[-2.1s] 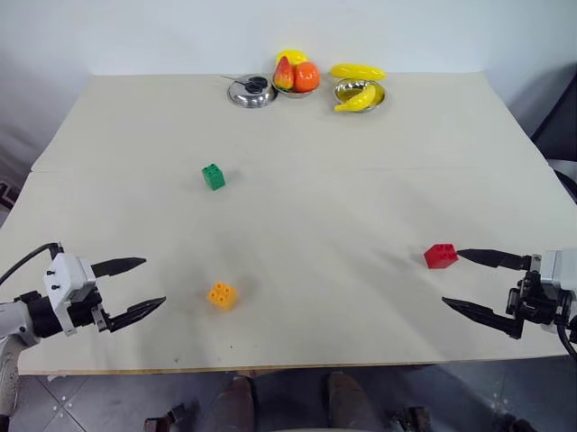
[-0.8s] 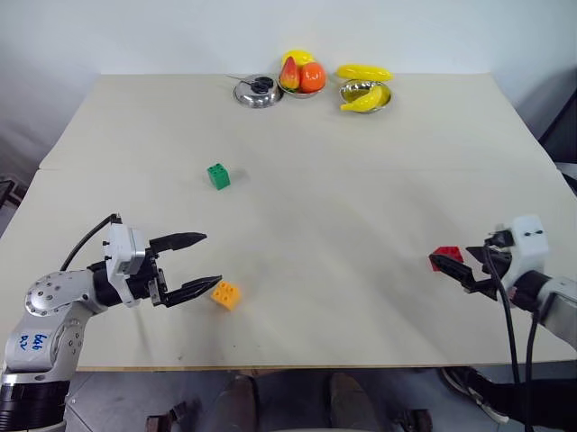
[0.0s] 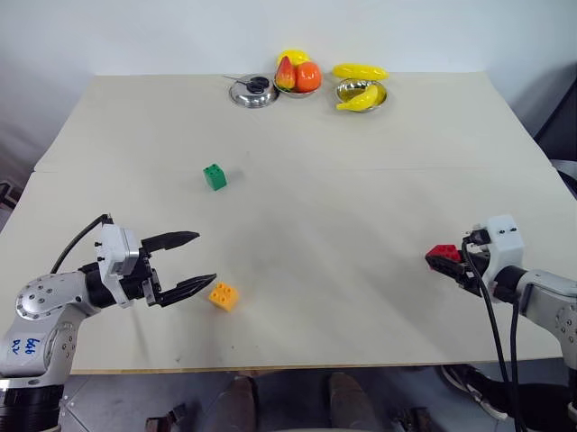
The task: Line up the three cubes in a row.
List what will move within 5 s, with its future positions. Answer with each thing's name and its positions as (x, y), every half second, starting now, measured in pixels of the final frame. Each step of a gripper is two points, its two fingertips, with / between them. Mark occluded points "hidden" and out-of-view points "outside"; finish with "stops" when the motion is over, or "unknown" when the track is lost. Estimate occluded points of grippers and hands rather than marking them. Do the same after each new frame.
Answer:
red cube: (443, 257) (438, 248) (371, 230) (363, 238) (363, 238) (363, 238) (367, 239) (371, 239) stops
green cube: (215, 176) (213, 177) (206, 178) (206, 178) (206, 178) (207, 178) (212, 177) (217, 175) (222, 173) (240, 179) (298, 216)
left gripper: (200, 234)/(217, 274) (199, 237)/(217, 276) (190, 244)/(208, 284) (182, 243)/(203, 282) (167, 244)/(191, 281) (127, 247)/(156, 272) (165, 207)/(192, 225) (204, 166)/(228, 178) (212, 170)/(227, 178) (230, 177)/(243, 186) (292, 206)/(293, 225)
right gripper: (451, 251)/(425, 257) (448, 240)/(423, 253) (371, 219)/(363, 242) (358, 226)/(357, 249) (363, 221)/(367, 251) (402, 211)/(403, 256) (402, 218)/(397, 265) (401, 225)/(391, 273) (408, 229)/(393, 274) (410, 235)/(394, 280) (430, 248)/(416, 294)

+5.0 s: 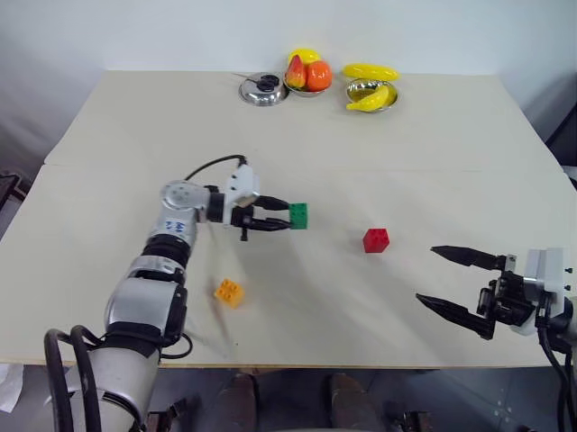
green cube: (298, 216) (322, 235) stops
orange cube: (229, 293) (229, 293) (228, 293) (224, 294) (224, 294) (226, 293) (227, 293) (238, 271) (262, 245) (276, 238) (268, 236)
left gripper: (292, 206)/(293, 225) (316, 225)/(318, 242) (311, 219)/(313, 240) (261, 198)/(265, 233) (148, 239)/(169, 271) (152, 269)/(178, 303) (202, 275)/(230, 304) (230, 261)/(252, 283) (256, 240)/(267, 258) (271, 231)/(278, 250) (257, 223)/(262, 246)
right gripper: (430, 248)/(416, 294) (441, 256)/(424, 304) (437, 250)/(420, 297) (423, 238)/(410, 286) (391, 242)/(389, 297) (386, 258)/(390, 315) (397, 272)/(400, 328) (411, 277)/(409, 332) (422, 277)/(415, 330) (427, 275)/(416, 328) (426, 272)/(414, 325)

